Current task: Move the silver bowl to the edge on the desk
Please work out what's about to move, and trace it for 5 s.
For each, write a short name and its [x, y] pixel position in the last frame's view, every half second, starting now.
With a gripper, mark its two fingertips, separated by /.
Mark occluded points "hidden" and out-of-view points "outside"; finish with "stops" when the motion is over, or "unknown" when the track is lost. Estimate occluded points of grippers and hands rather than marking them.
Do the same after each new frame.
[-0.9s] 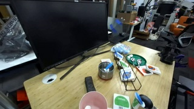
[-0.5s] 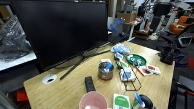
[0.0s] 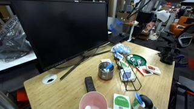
gripper: [136, 37]/[133, 41] [135, 37]/[131, 42] [132, 36]/[128, 42] [113, 44]/[112, 52] [108, 50]/[109, 58] [109, 50]/[109, 59] [106, 54]/[106, 62] [103, 57]/[104, 64] [103, 60]/[104, 66] [103, 63]/[103, 66] [103, 62]/[103, 63]

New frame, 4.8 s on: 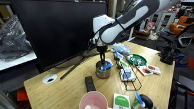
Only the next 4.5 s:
silver bowl with red base: [103, 69] [104, 68] [106, 69] [114, 80] [124, 94] [127, 100] hidden hidden hidden hidden
blue-handled utensil: [106, 67] [107, 65] [109, 65] [117, 74] [126, 86] [128, 91] hidden hidden hidden hidden
gripper: [103, 63]/[103, 64] [104, 62]/[104, 63] [104, 61]/[104, 62] [108, 68]/[108, 69] [114, 83]/[116, 84] [115, 84]/[116, 85] outside outside outside outside

